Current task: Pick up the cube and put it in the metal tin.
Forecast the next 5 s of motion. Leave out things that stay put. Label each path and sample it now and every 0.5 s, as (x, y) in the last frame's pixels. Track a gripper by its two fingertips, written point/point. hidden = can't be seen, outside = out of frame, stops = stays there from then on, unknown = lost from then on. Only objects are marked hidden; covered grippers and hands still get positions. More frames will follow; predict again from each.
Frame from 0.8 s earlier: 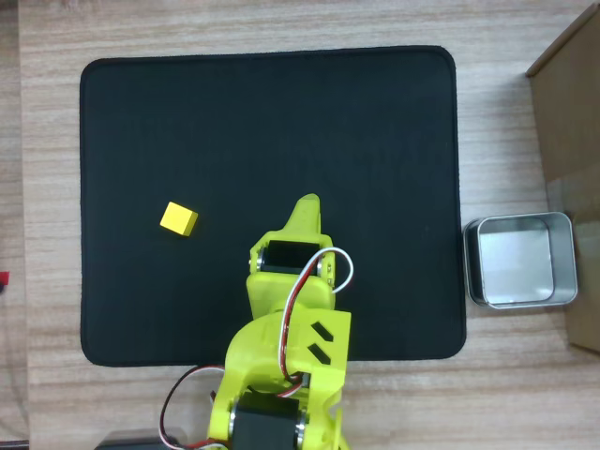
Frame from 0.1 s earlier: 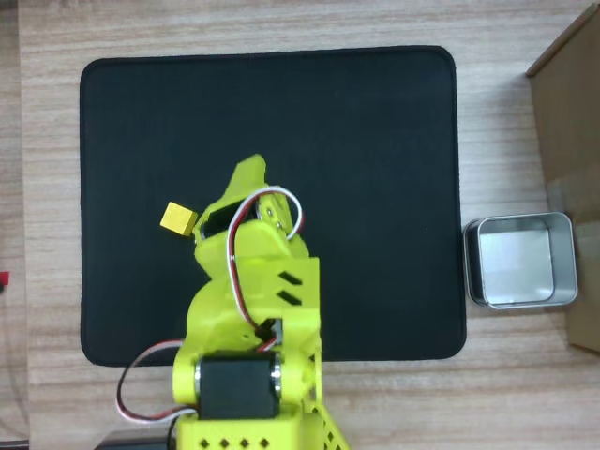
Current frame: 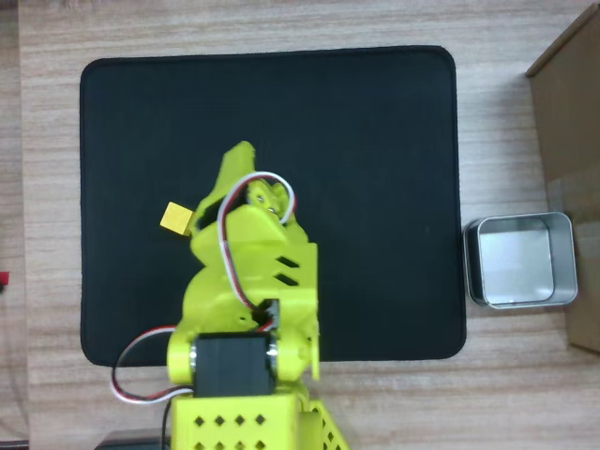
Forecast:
yellow cube: (179, 219) hidden hidden hidden hidden (218, 179) (312, 157) (477, 215) (544, 243) (544, 258) (535, 273)
gripper: (272, 178)/(250, 150) (206, 198)/(162, 165) (198, 221)/(154, 195) (206, 235)/(165, 213) (208, 232)/(195, 225) (212, 186)/(200, 175) (311, 154)/(304, 139) (483, 201)/(486, 185) (555, 250)/(563, 236) (542, 252)/(563, 213) (512, 171)/(531, 132)

